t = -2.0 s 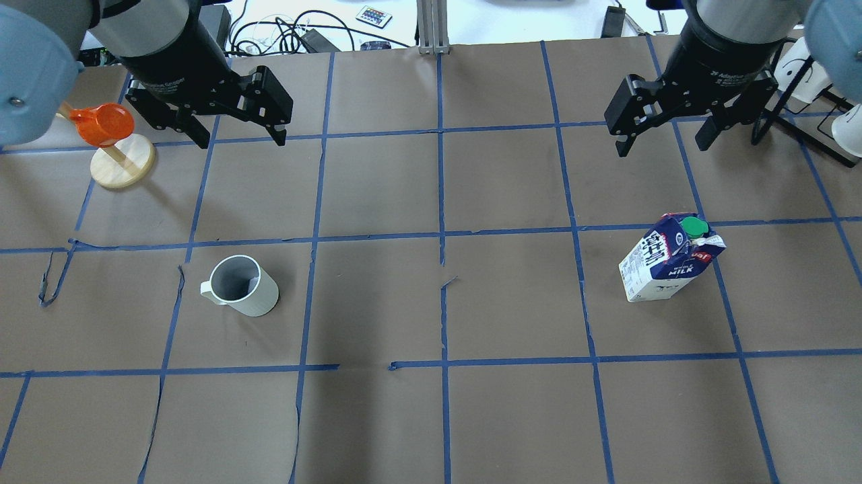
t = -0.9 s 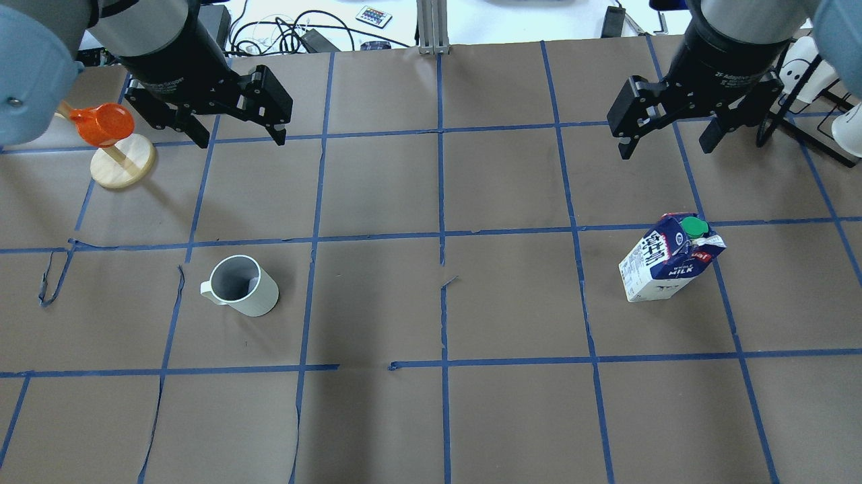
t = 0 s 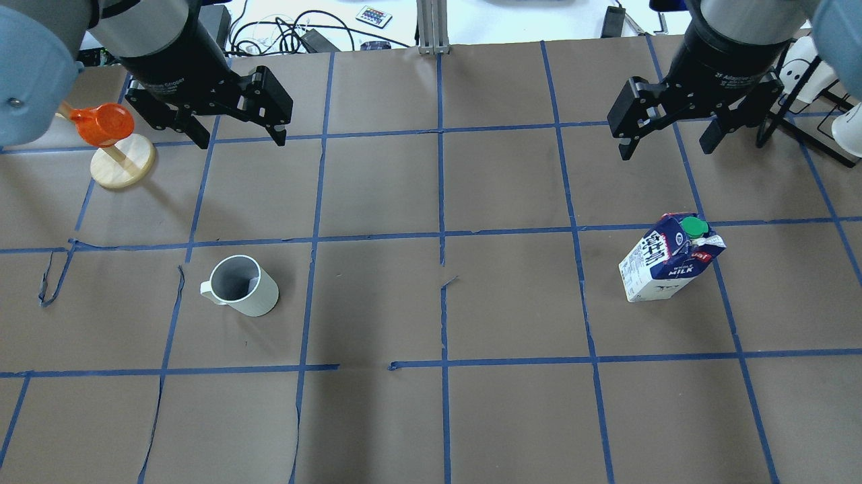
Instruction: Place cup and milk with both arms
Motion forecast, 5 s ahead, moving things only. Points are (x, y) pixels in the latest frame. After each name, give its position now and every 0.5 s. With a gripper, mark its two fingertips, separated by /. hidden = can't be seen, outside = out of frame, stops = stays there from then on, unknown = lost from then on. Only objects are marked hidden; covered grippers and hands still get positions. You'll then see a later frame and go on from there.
white mug: (242, 285) (242, 285) (242, 285) (242, 285) (242, 285) (242, 285) (242, 285) (242, 285) (247, 279) (256, 267) (272, 255)
robot's left gripper: (211, 144)/(281, 140) (211, 144)/(281, 140) (209, 144)/(279, 140) (209, 144)/(279, 140) (209, 147)/(279, 143) (230, 190)/(294, 186) (243, 258)/(299, 256) (240, 281)/(289, 282) (249, 288)/(275, 290) (263, 280)/(265, 280) (301, 249)/(303, 249)
robot's right gripper: (625, 154)/(699, 149) (625, 153)/(699, 148) (630, 154)/(702, 149) (652, 154)/(719, 147) (683, 181)/(745, 175) (682, 197)/(744, 195) (661, 210)/(720, 205) (656, 225)/(712, 220) (656, 232)/(711, 229) (659, 239)/(711, 236) (668, 239)/(701, 238)

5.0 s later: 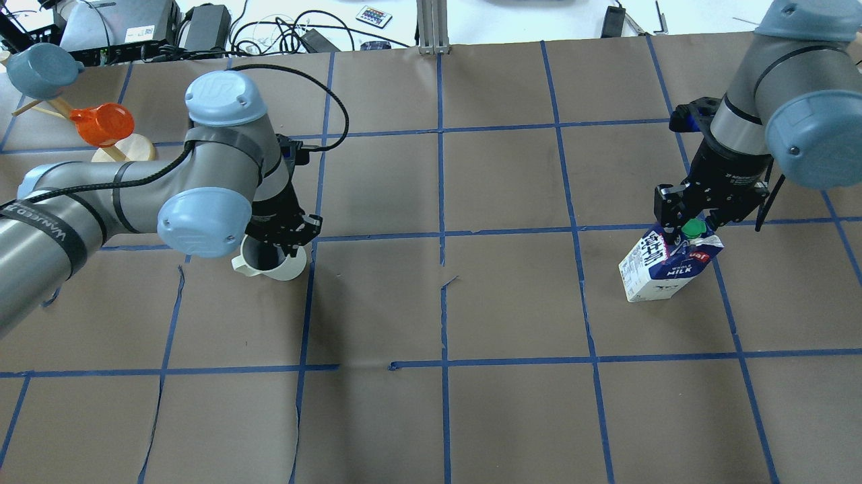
white mug: (272, 255) (375, 263) (433, 285) (445, 288) stops
blue and white milk carton with green cap: (669, 258) (682, 248) (685, 230) (673, 223) (638, 224) (583, 234) (527, 245) (505, 256) (501, 264) stops
robot's left gripper: (301, 249)/(303, 249) (410, 259)/(412, 259) (459, 280)/(461, 280) (461, 287)/(481, 286) (417, 259)/(472, 260) (313, 201)/(370, 210) (230, 171)/(295, 179) (197, 153)/(270, 156) (187, 150)/(261, 151) (203, 154)/(274, 152) (207, 156)/(277, 153)
robot's right gripper: (668, 239)/(701, 238) (685, 232)/(709, 230) (690, 206)/(715, 204) (680, 199)/(704, 197) (648, 201)/(673, 200) (577, 215)/(602, 217) (515, 227)/(538, 230) (495, 241)/(518, 244) (488, 250)/(511, 252) (490, 255)/(513, 256) (490, 257)/(518, 258)

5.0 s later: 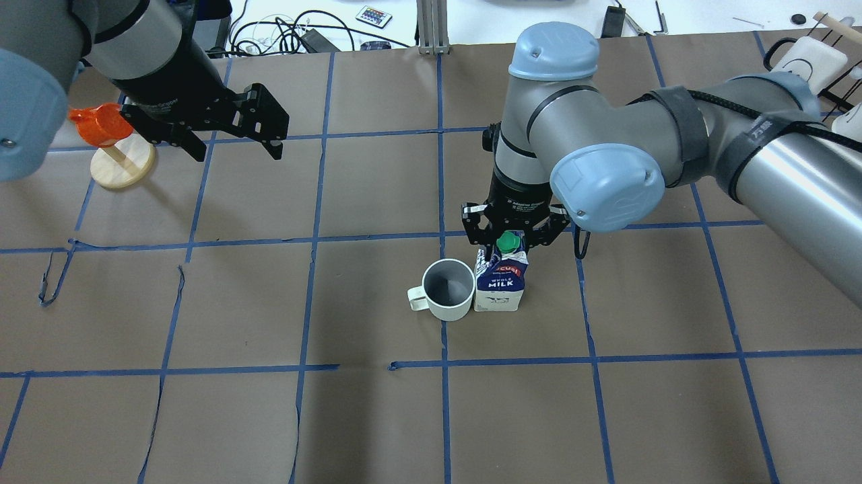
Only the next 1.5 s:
robot's right gripper: (490, 257)/(518, 258) (508, 218)/(568, 218) (599, 166)/(667, 163) (645, 150)/(721, 149)

